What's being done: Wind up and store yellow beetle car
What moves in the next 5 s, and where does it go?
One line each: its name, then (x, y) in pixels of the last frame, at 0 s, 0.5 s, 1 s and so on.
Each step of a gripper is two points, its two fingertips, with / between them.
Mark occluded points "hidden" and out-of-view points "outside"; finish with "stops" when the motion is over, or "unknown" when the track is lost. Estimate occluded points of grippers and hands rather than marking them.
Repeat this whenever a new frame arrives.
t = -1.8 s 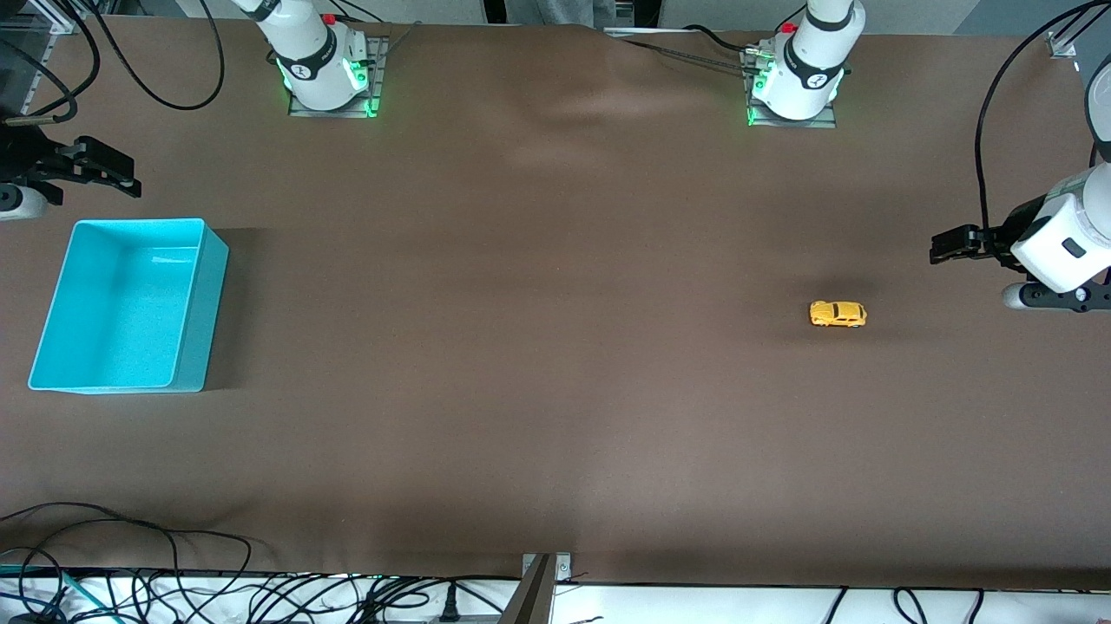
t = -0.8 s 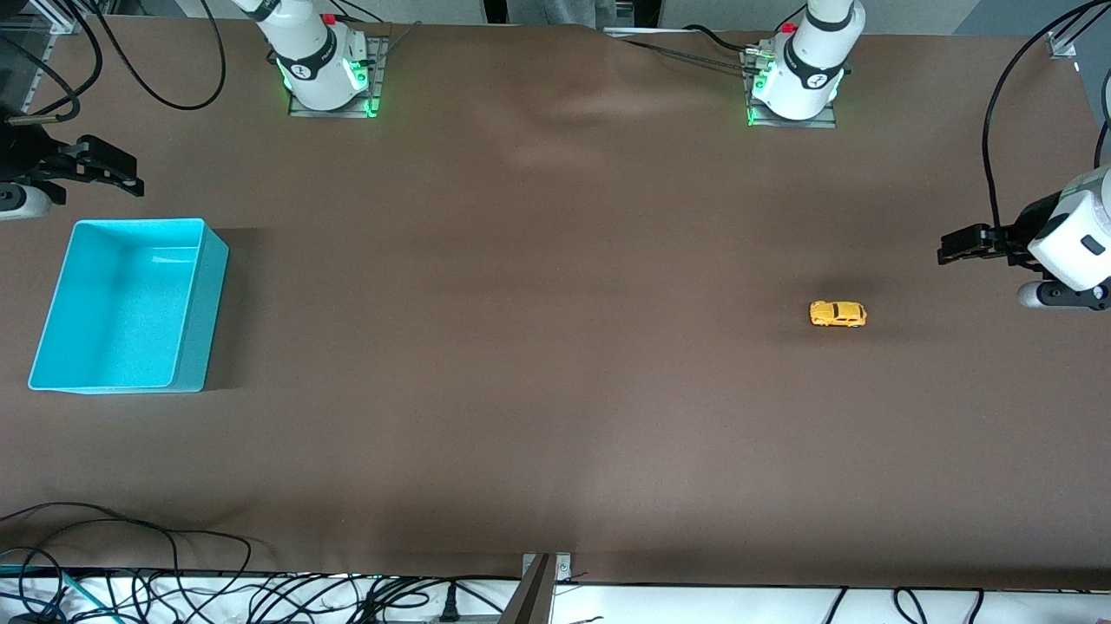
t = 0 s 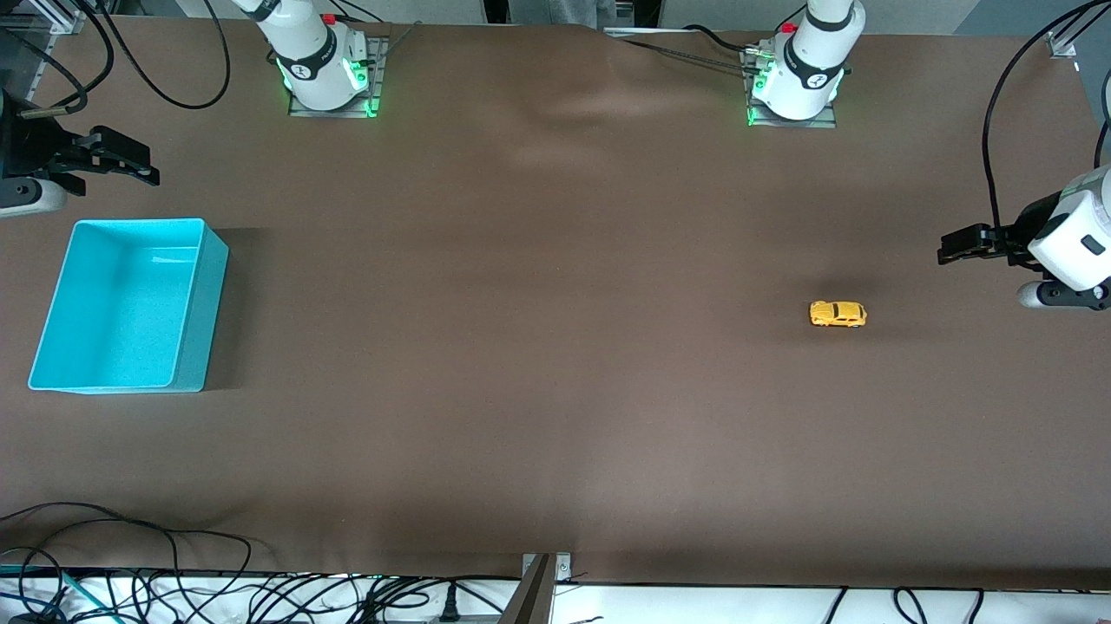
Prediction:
robot's left gripper: (942, 257)/(1007, 258) (942, 257)/(1007, 258) (942, 257)/(1006, 258) (942, 260)/(1005, 256) (933, 281)/(981, 246) (923, 323)/(932, 268) (885, 329)/(885, 279) (866, 327)/(857, 281) (850, 332)/(841, 288) (836, 331)/(831, 288) (837, 330)/(832, 287)

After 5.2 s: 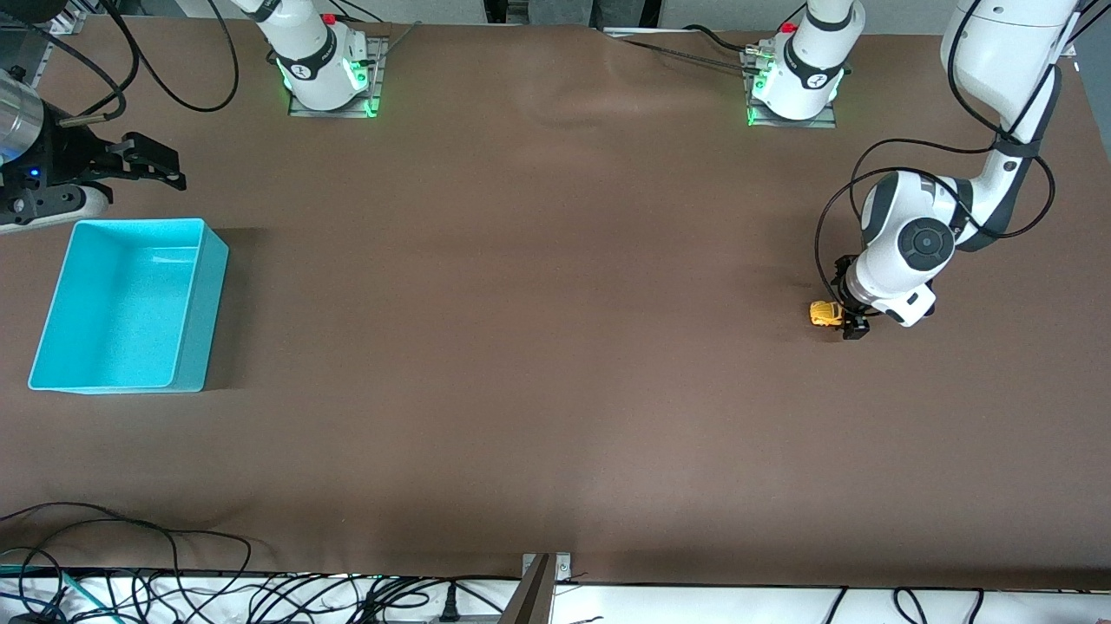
yellow toy beetle car: (837, 314) (837, 310) (826, 321) (792, 317) (794, 317) (819, 320) (850, 324) (863, 325) stops
robot's left gripper: (839, 329)/(833, 286) (836, 320)/(833, 299) (826, 331)/(824, 310) (789, 327)/(788, 306) (791, 327)/(790, 307) (817, 330)/(816, 309) (851, 333)/(850, 312) (867, 335)/(865, 315) stops

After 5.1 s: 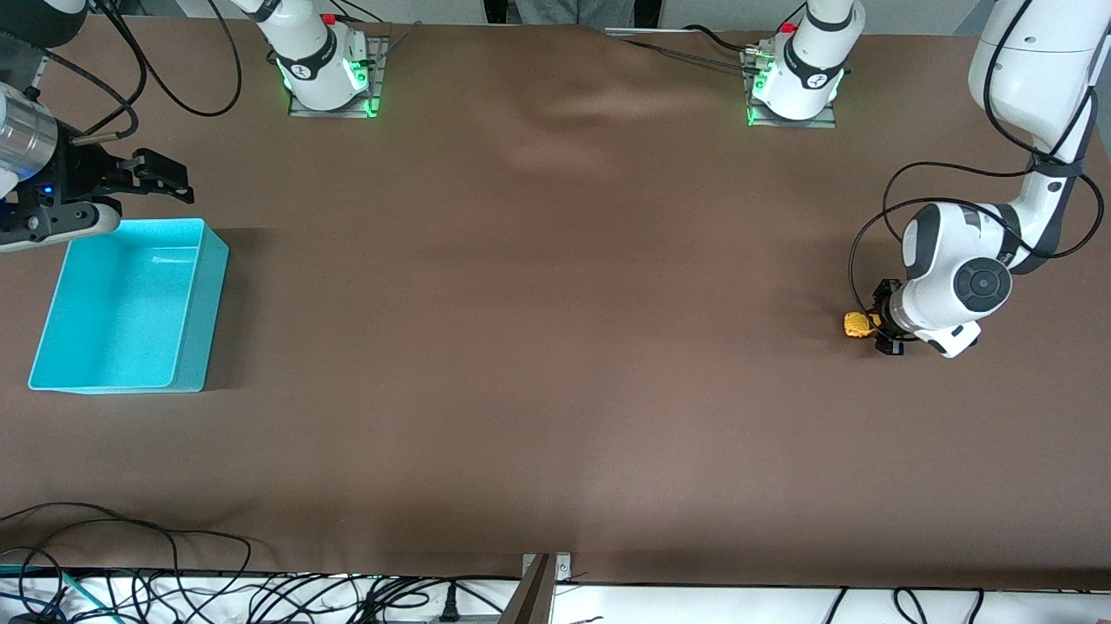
yellow toy beetle car: (870, 326) (858, 328) (767, 319) (598, 306) (408, 293) (323, 289) (257, 286) (248, 286) stops
robot's left gripper: (870, 336)/(869, 316) (877, 352)/(875, 319) (880, 353)/(877, 311) (897, 351)/(896, 307) (920, 359)/(927, 312) (941, 351)/(968, 304) (948, 346)/(995, 309) (956, 341)/(1012, 314) (956, 329)/(1019, 309) (945, 321)/(1013, 309) (954, 302)/(1023, 294)
robot's right gripper: (121, 208)/(187, 195) (122, 211)/(188, 198) (120, 211)/(185, 198) (149, 212)/(214, 192) (193, 202)/(257, 177) (186, 204)/(250, 180) (183, 207)/(247, 185) (168, 212)/(234, 192) (151, 213)/(217, 196) (174, 229)/(238, 210) (193, 245)/(252, 222)

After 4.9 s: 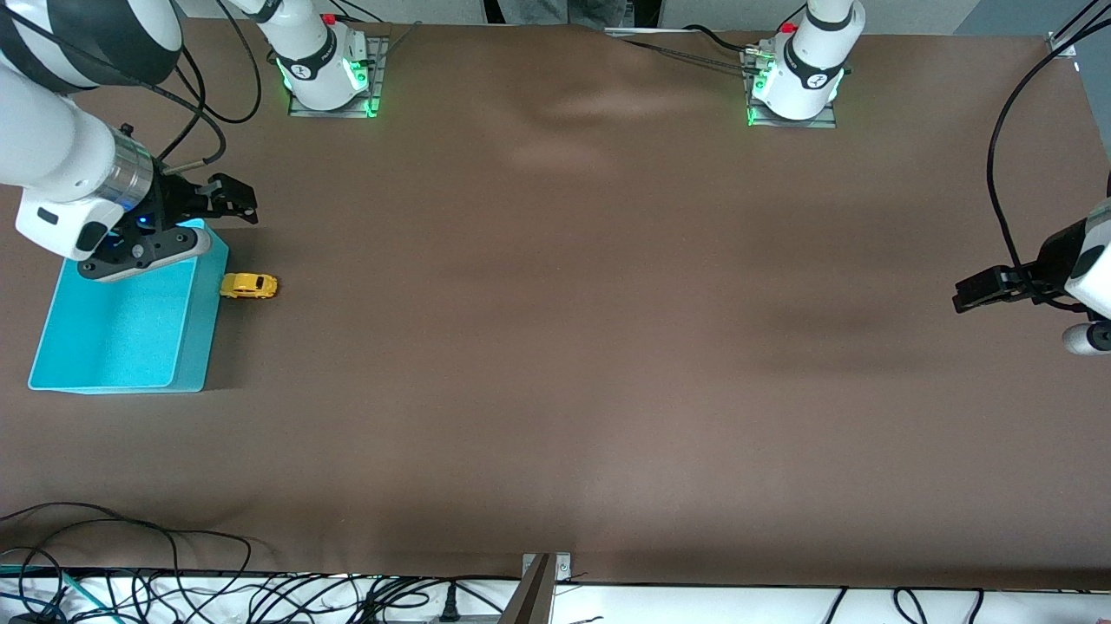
yellow toy beetle car: (248, 286) (248, 286) (248, 286) (248, 286) (248, 286) (248, 286) (250, 286) (255, 286) (235, 266) (186, 232) (165, 243)
robot's left gripper: (958, 304)/(1029, 296) (959, 298)/(1023, 291) (963, 296)/(1029, 291) (970, 296)/(1035, 291) (974, 296)/(1039, 291) (975, 296)/(1040, 291) (972, 298)/(1037, 292) (971, 298)/(1036, 293) (973, 299)/(1038, 294) (981, 300)/(1046, 294) (993, 298)/(1061, 295)
robot's right gripper: (188, 235)/(250, 215) (208, 268)/(253, 230) (245, 304)/(267, 257) (232, 317)/(242, 271) (240, 306)/(245, 263) (250, 302)/(254, 260) (247, 298)/(248, 270) (254, 299)/(253, 279) (234, 280)/(231, 258) (186, 246)/(183, 223) (120, 266)/(111, 246)

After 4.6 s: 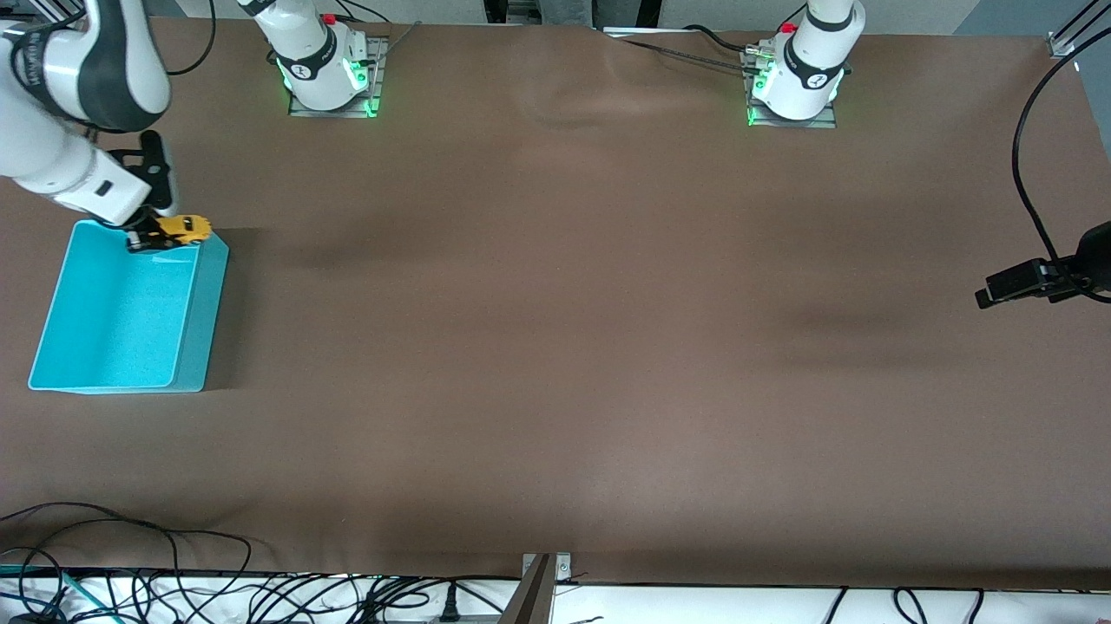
yellow toy beetle car: (181, 229) (164, 245) (147, 261) (134, 273) stops
robot's left gripper: (981, 300)/(1046, 294) (996, 298)/(1064, 295) (1011, 291)/(1082, 289) (993, 275)/(1064, 276) (993, 275)/(1064, 276) (985, 274)/(1057, 275) stops
robot's right gripper: (177, 245)/(173, 222) (117, 272)/(108, 252) (134, 295)/(122, 277) (140, 285)/(128, 270) (143, 276)/(131, 261) (143, 283)/(119, 251) (131, 300)/(109, 262) (132, 295)/(118, 248) (126, 279)/(136, 223) (118, 266)/(165, 220) (161, 229)/(229, 212)

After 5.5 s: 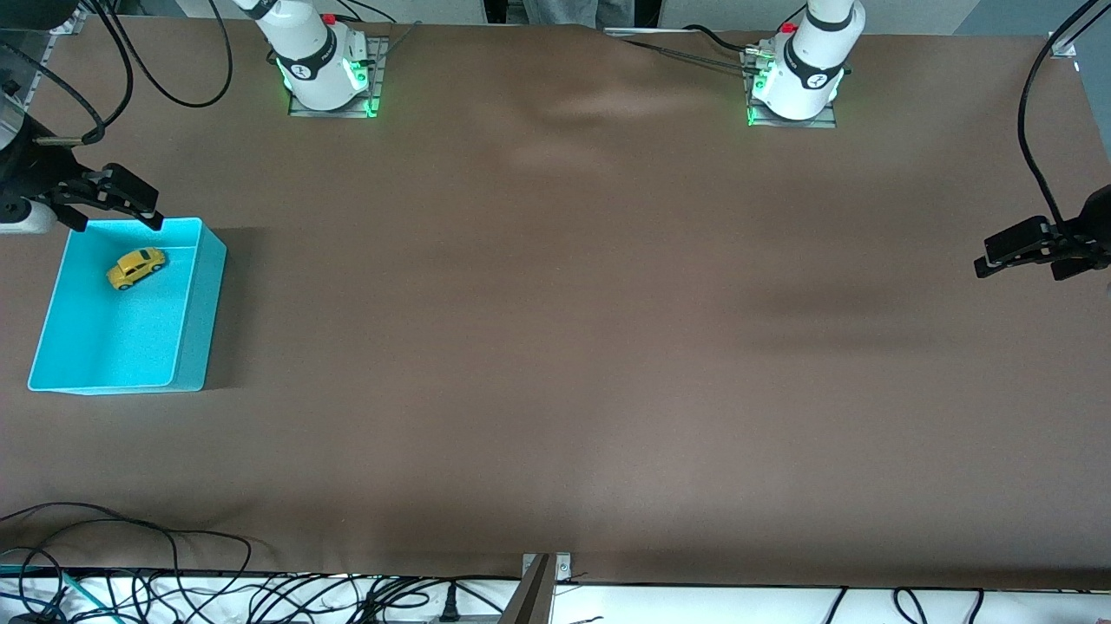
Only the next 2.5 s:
robot's right gripper: (88, 225)/(157, 223) (107, 221)/(174, 218) (111, 215)/(178, 212) (104, 213)/(170, 209) (103, 217)/(169, 214) (84, 214)/(154, 212)

